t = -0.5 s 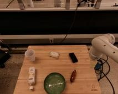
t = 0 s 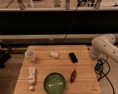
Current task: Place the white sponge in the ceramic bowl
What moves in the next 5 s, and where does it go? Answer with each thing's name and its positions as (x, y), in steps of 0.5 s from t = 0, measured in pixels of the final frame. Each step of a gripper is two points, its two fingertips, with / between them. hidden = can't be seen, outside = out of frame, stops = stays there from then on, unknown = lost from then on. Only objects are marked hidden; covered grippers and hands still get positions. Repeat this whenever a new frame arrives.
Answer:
robot's right gripper: (91, 67)/(88, 54) (91, 67)/(88, 54) (91, 67)/(88, 54) (86, 62)/(82, 49) (81, 58)/(77, 46) (78, 57)/(73, 45) (74, 56)/(70, 45) (71, 56)/(66, 45) (69, 56)/(64, 46) (68, 56)/(63, 47) (67, 57)/(62, 48)

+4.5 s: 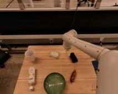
robot's right gripper: (68, 56)/(63, 47) (67, 57)/(62, 48) (66, 58)/(61, 50) (65, 59)/(60, 51) (64, 60)/(58, 52) (63, 60)/(58, 53) (63, 60)/(57, 53) (62, 60)/(57, 53) (61, 59)/(58, 55) (61, 59)/(58, 56) (59, 58)/(58, 57)

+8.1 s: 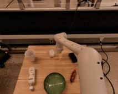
robot's right gripper: (61, 60)/(55, 53) (62, 57)/(54, 50) (59, 54)/(52, 48) (57, 54)/(49, 49) (55, 55)/(49, 51) (52, 54)/(51, 53) (52, 54)/(51, 53) (52, 53)/(52, 53) (53, 52)/(52, 52) (53, 51)/(53, 51) (56, 51)/(55, 51)

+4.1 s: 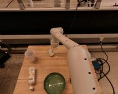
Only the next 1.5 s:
white sponge: (51, 52) (52, 52) (53, 54) (54, 58)
robot's right gripper: (53, 52)/(53, 51) (53, 51)/(53, 51) (56, 51)/(56, 51) (56, 55)/(56, 55)

